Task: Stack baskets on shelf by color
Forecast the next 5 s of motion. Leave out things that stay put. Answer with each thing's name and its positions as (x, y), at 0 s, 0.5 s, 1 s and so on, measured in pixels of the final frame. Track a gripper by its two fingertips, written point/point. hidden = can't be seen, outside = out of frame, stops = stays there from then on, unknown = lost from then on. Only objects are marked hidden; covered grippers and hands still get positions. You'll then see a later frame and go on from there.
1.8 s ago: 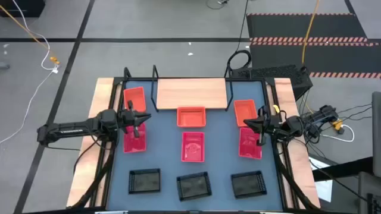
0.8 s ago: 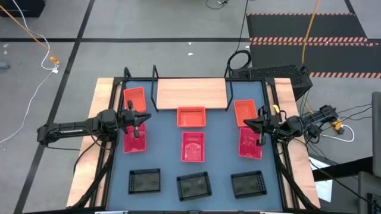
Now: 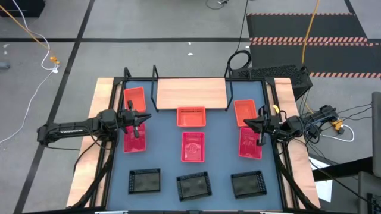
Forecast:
robot's left gripper: (151, 115)/(151, 116) (151, 114)/(151, 116) (149, 110)/(150, 111) (146, 106)/(147, 108) (145, 106)/(146, 107) (149, 110)/(149, 111) stops
robot's right gripper: (244, 122)/(244, 122) (246, 120)/(246, 120) (246, 118)/(246, 118) (234, 120)/(236, 115) (246, 123)/(248, 118) (251, 124)/(252, 119) (250, 123)/(252, 119) (248, 125)/(249, 121) (246, 126)/(247, 122) (245, 123)/(246, 121) (244, 123)/(244, 123)

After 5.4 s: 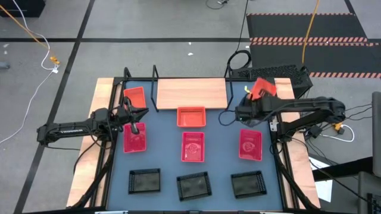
orange plastic basket: (260, 94) (231, 70) (211, 77) (212, 87) (213, 88) stops
robot's right gripper: (253, 104)/(253, 104) (218, 73)/(218, 73) (210, 91)/(210, 91) (211, 98)/(211, 97) (213, 100)/(213, 99) (211, 97)/(212, 92) (191, 89)/(193, 80) (173, 111)/(176, 105) (174, 118)/(178, 114) (176, 119)/(180, 115) (175, 116)/(178, 112)

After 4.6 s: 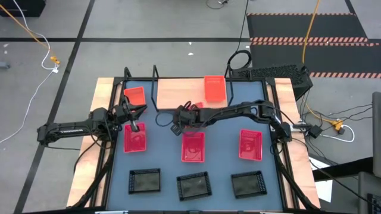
pink plastic basket: (193, 147) (193, 147) (193, 147) (193, 146) (189, 138) (180, 125) (188, 97) (193, 88) stops
robot's right gripper: (177, 120)/(181, 116) (176, 115)/(179, 110) (193, 158)/(192, 152) (195, 164)/(193, 158) (195, 157)/(195, 157) (186, 125)/(186, 125) (190, 97)/(190, 97) (196, 102)/(196, 102) (196, 103)/(196, 101) (193, 102)/(194, 96) (186, 134)/(187, 127)

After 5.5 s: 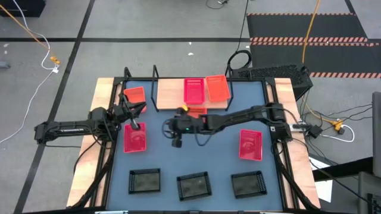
black plastic basket: (249, 184) (249, 184) (249, 184) (250, 184) (251, 184) (237, 186) (217, 165) (192, 135) (174, 87) (171, 76) (169, 85)
black plastic basket: (194, 186) (194, 186) (194, 186) (194, 186) (194, 186) (194, 186) (188, 187) (182, 188) stops
robot's left gripper: (145, 103)/(146, 104) (147, 105)/(148, 107) (143, 102)/(144, 103) (137, 99)/(138, 100) (137, 99)/(137, 100) (141, 101)/(141, 102) (141, 101)/(142, 102) (143, 102)/(143, 103) (146, 104)/(147, 105) stops
robot's right gripper: (165, 131)/(166, 125) (181, 141)/(181, 134) (222, 149)/(224, 143) (230, 176)/(233, 173) (231, 184)/(237, 181) (226, 195)/(226, 195) (212, 181)/(212, 181) (202, 143)/(202, 143) (178, 93)/(179, 92) (174, 89)/(174, 89) (171, 100)/(171, 100)

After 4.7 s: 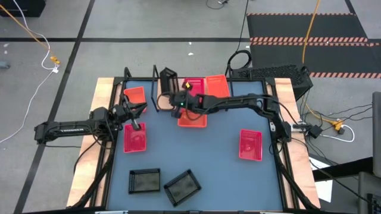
black plastic basket: (169, 82) (170, 86) (167, 88) (163, 90) (161, 91) (161, 91) (162, 90) (163, 90) (163, 91) (166, 93) (167, 94)
robot's left gripper: (146, 103)/(147, 105) (146, 103)/(146, 104) (146, 103)/(147, 104) (146, 103)/(147, 104) (146, 103)/(147, 104) (145, 101)/(145, 102) (142, 98)/(143, 99) stops
robot's right gripper: (172, 96)/(172, 96) (171, 101)/(171, 101) (172, 102)/(173, 101) (172, 103)/(173, 100) (164, 107)/(165, 103) (164, 104)/(165, 97) (167, 105)/(168, 100) (170, 102)/(170, 101) (173, 104)/(173, 103) (176, 104)/(176, 103) (177, 103)/(177, 103)

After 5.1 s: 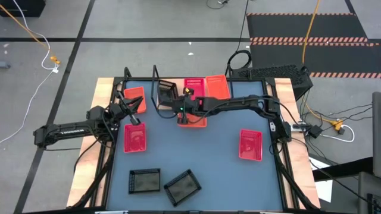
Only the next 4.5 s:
robot's right gripper: (178, 104)/(178, 103) (180, 99)/(180, 98) (179, 100)/(180, 100) (176, 102)/(177, 98) (170, 105)/(171, 100) (170, 103)/(170, 100) (169, 101)/(169, 101) (167, 103)/(167, 102) (168, 103)/(169, 98) (197, 128)/(197, 122)

